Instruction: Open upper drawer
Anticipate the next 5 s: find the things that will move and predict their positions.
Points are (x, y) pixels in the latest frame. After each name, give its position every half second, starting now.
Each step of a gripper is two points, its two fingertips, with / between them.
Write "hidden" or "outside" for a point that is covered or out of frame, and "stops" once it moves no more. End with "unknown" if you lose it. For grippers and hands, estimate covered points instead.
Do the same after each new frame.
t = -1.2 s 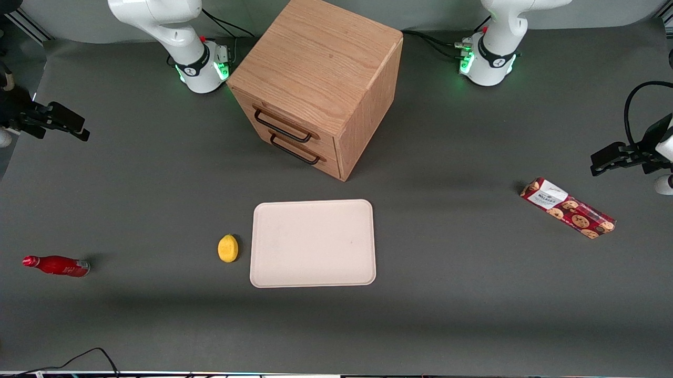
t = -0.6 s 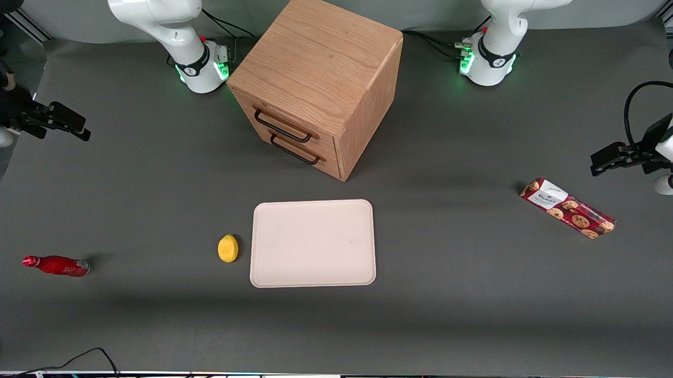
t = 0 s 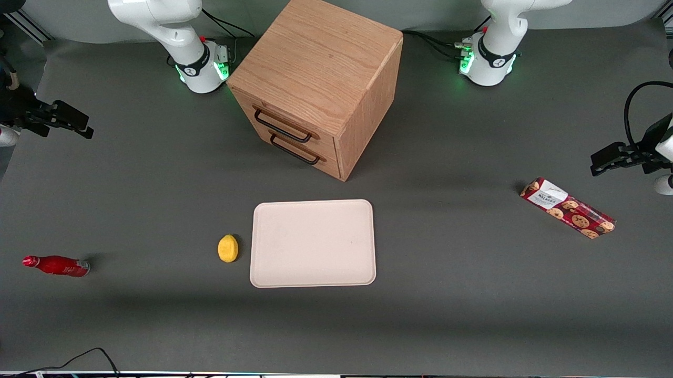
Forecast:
wooden upper drawer with black handle: (310, 82) (310, 82) (310, 82) (310, 82) (310, 82) (310, 82) (310, 82) (310, 82) (309, 83) (297, 104) (285, 125)
gripper: (50, 134)/(91, 136) (84, 125)/(125, 122) (161, 104)/(200, 90) (209, 117)/(230, 84) (243, 141)/(258, 108) (259, 152)/(273, 123) (270, 152)/(285, 124) (271, 154)/(286, 127) (269, 160)/(285, 133) (255, 186)/(273, 159) (243, 203)/(262, 176)

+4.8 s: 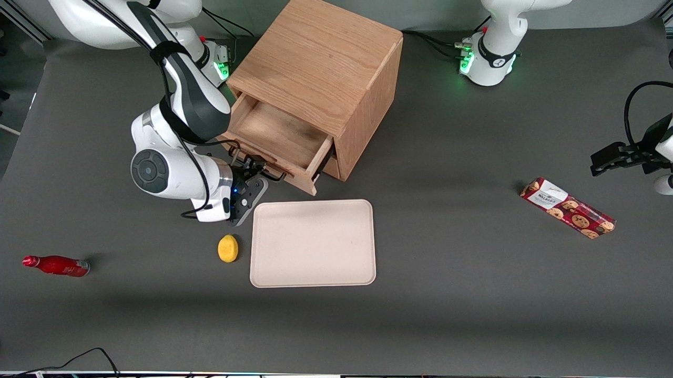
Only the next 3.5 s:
wooden upper drawer with black handle: (289, 118) (278, 135) (270, 148) (261, 162) stops
gripper: (247, 198)/(266, 172) (231, 214)/(249, 187) (220, 225)/(238, 197) (202, 237)/(221, 209) (176, 230)/(197, 197) (119, 139)/(158, 116) (91, 117)/(131, 107) (77, 103)/(118, 101)

